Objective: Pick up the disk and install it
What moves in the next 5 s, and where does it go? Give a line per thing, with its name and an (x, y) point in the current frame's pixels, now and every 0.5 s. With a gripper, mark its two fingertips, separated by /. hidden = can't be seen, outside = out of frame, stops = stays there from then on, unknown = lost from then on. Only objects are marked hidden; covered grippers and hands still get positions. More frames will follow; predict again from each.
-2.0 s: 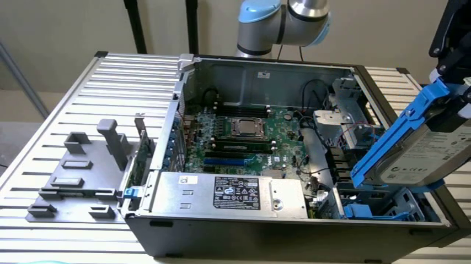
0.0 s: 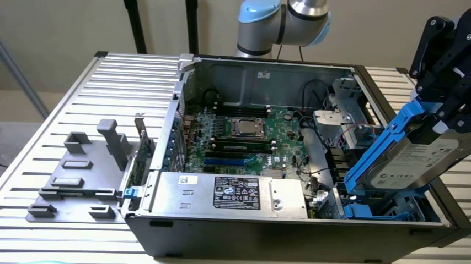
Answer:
hard disk in blue caddy: (417, 150) (416, 153) (415, 155) (413, 155) (411, 156) (410, 157) (408, 158) (406, 160) stops
gripper: (410, 122)/(421, 138) (408, 126)/(419, 142) (408, 128)/(419, 144) (406, 128)/(417, 144) (404, 129)/(414, 144) (401, 131)/(411, 146) (399, 133)/(409, 148) (396, 135)/(406, 150) (395, 137)/(404, 152) stops

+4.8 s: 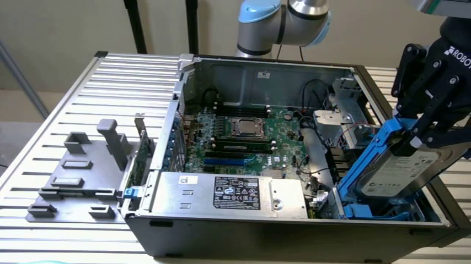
hard disk in blue caddy: (403, 161) (403, 162) (402, 163) (401, 164) (399, 165) (393, 173) (385, 182) (378, 191) (370, 201) stops
gripper: (393, 136)/(403, 151) (392, 137)/(401, 152) (391, 139)/(400, 154) (389, 141)/(398, 155) (388, 143)/(396, 157) (387, 143)/(396, 159) (386, 142)/(397, 161) (391, 142)/(403, 161) (400, 146)/(407, 158) (403, 151)/(404, 153) (403, 150)/(404, 152)

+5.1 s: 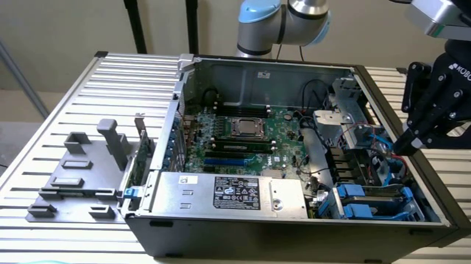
gripper: (404, 150)/(405, 152) (409, 151)/(410, 153) (413, 153)/(414, 155) (415, 154)/(416, 156) (413, 156)/(414, 158) (409, 158)/(410, 160) (406, 161)/(408, 162) (403, 163)/(405, 165) (399, 164)/(402, 169) (392, 159)/(402, 174) (387, 159)/(398, 175)

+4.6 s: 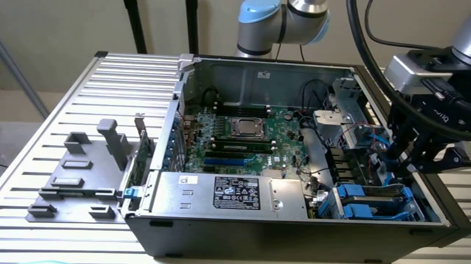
gripper: (391, 159)/(402, 175) (385, 159)/(396, 175) (380, 158)/(391, 174) (383, 158)/(394, 174) (390, 164)/(401, 180) (394, 169)/(406, 187) (402, 170)/(414, 188) (402, 171)/(415, 188) (401, 171)/(414, 188) stops

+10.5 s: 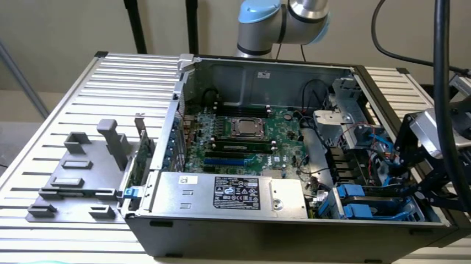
gripper: (396, 176)/(408, 195) (395, 175)/(407, 193) (395, 175)/(406, 193) (397, 179)/(403, 188) (398, 180)/(403, 187) (400, 181)/(403, 185) (397, 180)/(400, 184) (393, 179)/(396, 183) (390, 178)/(393, 182) (388, 179)/(390, 183) (386, 179)/(388, 184)

